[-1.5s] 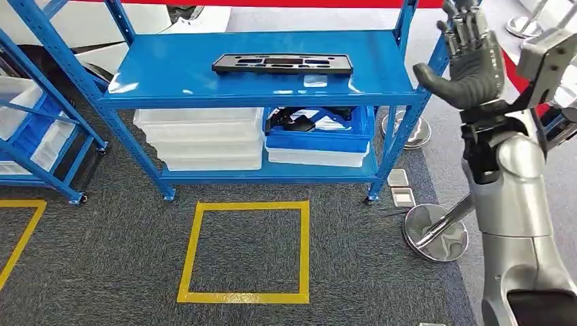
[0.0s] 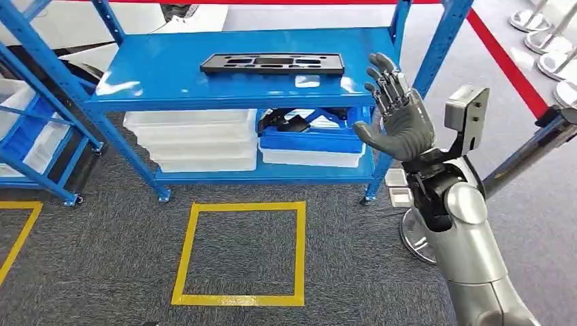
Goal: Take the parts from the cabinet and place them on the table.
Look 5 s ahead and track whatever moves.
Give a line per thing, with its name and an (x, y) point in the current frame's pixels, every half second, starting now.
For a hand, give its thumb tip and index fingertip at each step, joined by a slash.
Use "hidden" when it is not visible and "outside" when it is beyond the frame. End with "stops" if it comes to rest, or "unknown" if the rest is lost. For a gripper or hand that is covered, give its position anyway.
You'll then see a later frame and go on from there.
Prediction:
black license plate holder: (272, 63) (241, 74) (253, 76) (240, 83) (250, 92) (256, 109) (272, 130) (267, 165) (301, 186) (280, 188) (279, 188)
right robot hand: (356, 126)/(367, 86) (339, 123)/(349, 81) (347, 127)/(356, 84) (341, 122)/(351, 80) (350, 122)/(361, 81) (353, 125)/(365, 85) (353, 133)/(364, 92) (346, 128)/(358, 87) (367, 133)/(379, 91) (347, 139)/(369, 96) (334, 148)/(362, 104)

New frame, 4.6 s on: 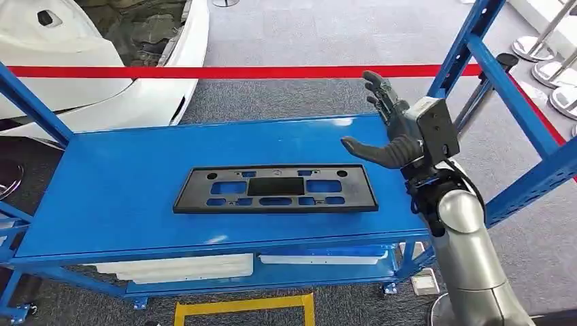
black license plate holder: (276, 188) (279, 188) (279, 188) (279, 188) (282, 184) (285, 177) (279, 169) (278, 126) (281, 67) (278, 31) (273, 42)
right robot hand: (343, 140)/(367, 97) (332, 150)/(361, 106) (324, 185)/(333, 145) (311, 201)/(306, 173) (313, 194)/(307, 164) (330, 184)/(325, 146) (333, 178)/(328, 150) (339, 147)/(336, 126) (350, 105)/(348, 82) (352, 79)/(349, 50) (345, 92)/(342, 65)

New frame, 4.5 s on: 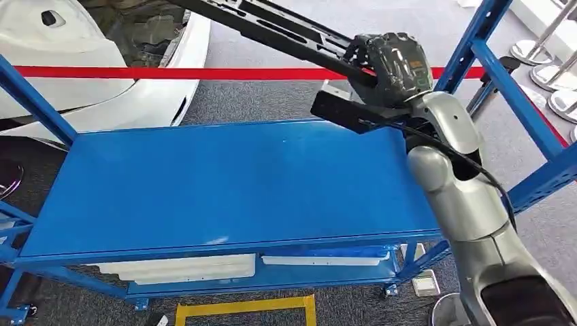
black license plate holder: (278, 31) (273, 42) (270, 51) (270, 57) (277, 58) (273, 57) (268, 57) (262, 58) (268, 56) (270, 54) (272, 53)
right robot hand: (352, 79)/(349, 50) (345, 92)/(342, 65) (340, 101)/(336, 75) (337, 107)/(333, 81) (344, 109)/(339, 82) (340, 107)/(336, 81) (335, 106)/(331, 80) (331, 105)/(327, 79) (337, 105)/(332, 79) stops

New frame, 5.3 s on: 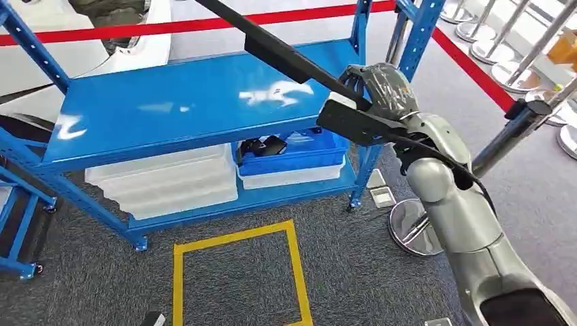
black license plate holder: (279, 51) (268, 54) (268, 56) (268, 58) (280, 57) (261, 56) (271, 54) (262, 55) (271, 59) (280, 63) (281, 63)
right robot hand: (346, 103)/(342, 77) (337, 102)/(332, 78) (336, 103)/(331, 80) (335, 104)/(330, 82) (347, 104)/(342, 83) (328, 101)/(323, 79) (337, 101)/(332, 80) (329, 102)/(324, 81) (336, 105)/(331, 84) (343, 109)/(338, 88) (344, 108)/(339, 87)

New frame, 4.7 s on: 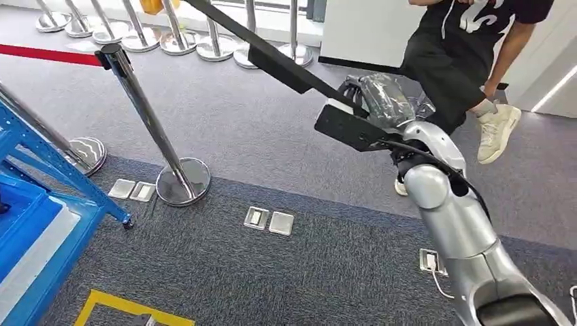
black license plate holder: (283, 64) (279, 62) (290, 62) (293, 62) (285, 59) (289, 60) (293, 60) (293, 60) (279, 58) (300, 58) (283, 54)
right robot hand: (346, 110)/(341, 89) (342, 107)/(338, 86) (353, 109)/(348, 88) (355, 108)/(350, 88) (347, 105)/(342, 86) (351, 106)/(346, 86) (355, 106)/(350, 86) (355, 106)/(351, 86) (343, 103)/(338, 83) (362, 105)/(358, 86) (346, 100)/(342, 81)

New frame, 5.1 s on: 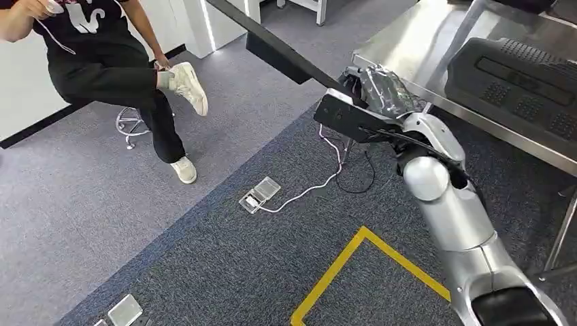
black license plate holder: (280, 53) (286, 54) (292, 53) (295, 53) (325, 26) (341, 18) (353, 16) (365, 14) (349, 12) (347, 13) (348, 20)
right robot hand: (344, 100)/(340, 80) (348, 102)/(344, 82) (355, 103)/(350, 83) (359, 103)/(354, 83) (365, 101)/(361, 77) (373, 100)/(369, 74) (381, 99)/(377, 71) (389, 97)/(386, 68) (377, 94)/(373, 66) (375, 94)/(371, 67) (377, 100)/(373, 73)

